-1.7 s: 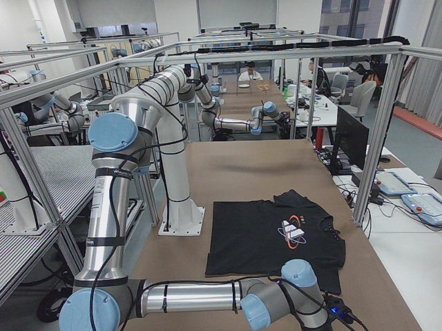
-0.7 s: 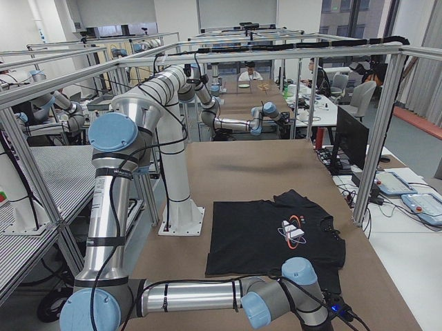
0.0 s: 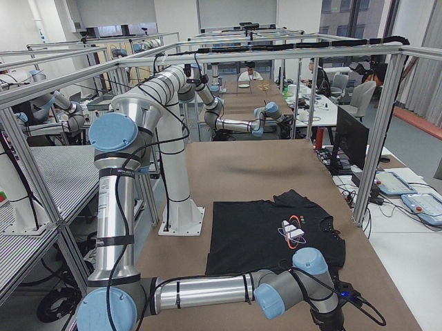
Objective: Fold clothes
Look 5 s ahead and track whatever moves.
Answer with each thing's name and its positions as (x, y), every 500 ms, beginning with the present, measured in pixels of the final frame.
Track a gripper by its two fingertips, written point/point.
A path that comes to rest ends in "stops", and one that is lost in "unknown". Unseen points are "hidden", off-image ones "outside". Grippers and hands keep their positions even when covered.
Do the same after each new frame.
left gripper: (289, 143)/(291, 142) (296, 148)/(298, 146) (302, 152)/(305, 151) (305, 156)/(307, 154) (307, 159)/(310, 158) (310, 162)/(312, 161) stops
right gripper: outside outside (356, 307)/(363, 301) (347, 300)/(354, 295) (338, 294)/(345, 289) (332, 290)/(338, 286) (334, 295)/(339, 290) (335, 299)/(340, 294) (336, 296)/(339, 293) (337, 285)/(339, 284) (336, 271)/(338, 270)

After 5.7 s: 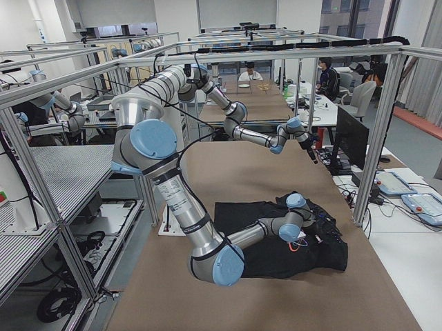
left gripper: (315, 164)/(318, 163) (315, 165)/(318, 164) (316, 165)/(318, 164) (315, 166)/(318, 165) (315, 168)/(317, 167) (311, 172)/(314, 171) (305, 180)/(308, 178) (299, 187)/(302, 185) (295, 191)/(298, 189) (294, 192)/(296, 191) (292, 193)/(294, 192)
right gripper: (320, 243)/(323, 241) (317, 243)/(320, 241) (318, 244)/(321, 241) (328, 251)/(333, 247) (342, 262)/(348, 259) (350, 270)/(355, 266) (349, 272)/(354, 269) (348, 275)/(353, 273) stops

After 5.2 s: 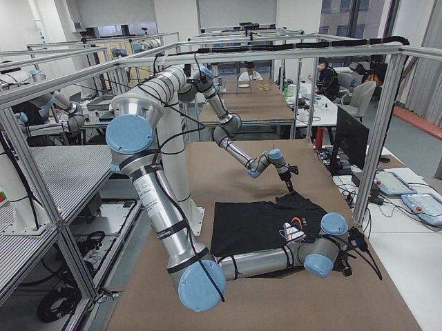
left gripper: (291, 194)/(294, 193) (293, 190)/(295, 190) (295, 193)/(297, 193) (299, 198)/(301, 197) (302, 203)/(304, 202) (299, 200)/(301, 199) (287, 187)/(290, 186) (275, 180)/(277, 178) (261, 183)/(264, 181) (247, 187)/(250, 185) (245, 188)/(248, 186)
right gripper: (346, 277)/(352, 274) (345, 278)/(351, 276) (345, 280)/(351, 278) (345, 281)/(351, 279) (345, 282)/(351, 280) (337, 282)/(343, 280) (319, 283)/(326, 281) (298, 285)/(305, 283) (268, 290)/(274, 289) (237, 295)/(244, 294) (225, 291)/(232, 290)

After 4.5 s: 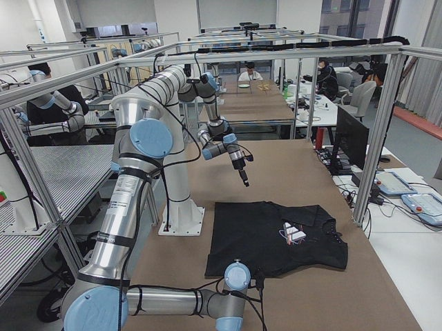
left gripper: (247, 187)/(249, 185) (245, 189)/(248, 187) (245, 189)/(247, 187) (244, 189)/(247, 188) (244, 190)/(247, 188) (243, 190)/(246, 189) (241, 191)/(243, 189) (232, 191)/(234, 190) (223, 192)/(225, 190) (220, 198)/(224, 195) (219, 202)/(223, 199)
right gripper: (235, 295)/(242, 294) (225, 291)/(231, 290) (219, 287)/(226, 286) (215, 283)/(221, 283) (211, 280)/(217, 280) (207, 278)/(212, 278) (207, 278)/(210, 277) stops

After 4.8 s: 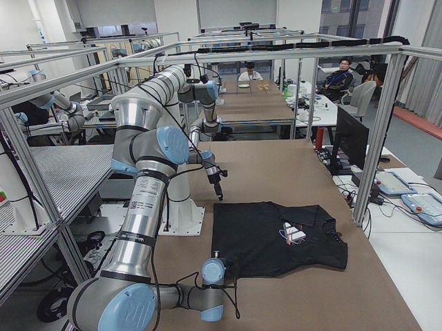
black printed T-shirt: (275, 239) (275, 239) (275, 239) (275, 239) (275, 239) (275, 238) (275, 238) (269, 235) (261, 233) (263, 233) (266, 234)
left gripper: (220, 201)/(223, 199) (218, 202)/(222, 200) (217, 203)/(221, 201) (215, 204)/(219, 202) (215, 204)/(217, 203) (216, 202)/(218, 201) (217, 199)/(219, 198) (218, 184)/(220, 184) (215, 175)/(217, 175) (221, 174)/(223, 174) (226, 172)/(228, 172)
right gripper: (210, 276)/(212, 276) (210, 276)/(212, 276) (210, 276)/(213, 276) (211, 276)/(213, 276) (211, 276)/(213, 276) (211, 276)/(213, 276) (211, 275)/(213, 275) (208, 267)/(210, 267) (207, 259)/(209, 259) (221, 255)/(224, 255) (236, 251)/(238, 251)

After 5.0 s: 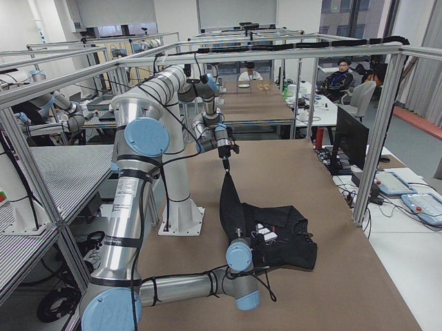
black printed T-shirt: (266, 234) (271, 235) (276, 236) (279, 235) (282, 235) (283, 236) (284, 236) (285, 237) (286, 239) stops
left gripper: (227, 172)/(229, 172) (241, 175)/(243, 175) (256, 178)/(258, 177) (269, 180)/(271, 179) (280, 182)/(282, 181) (282, 183)/(284, 181) (284, 183)/(286, 182) (286, 183)/(288, 181) (287, 181)/(291, 179) (289, 180)/(293, 177) (290, 179)/(295, 176)
right gripper: (236, 251)/(238, 251) (263, 252)/(265, 251) (289, 253)/(291, 252) (303, 253)/(305, 252) (313, 253)/(315, 252) (317, 253)/(319, 251) (321, 252)/(324, 250) (321, 255)/(325, 253) (314, 266)/(318, 264) (306, 277)/(312, 274) (302, 283)/(309, 280)

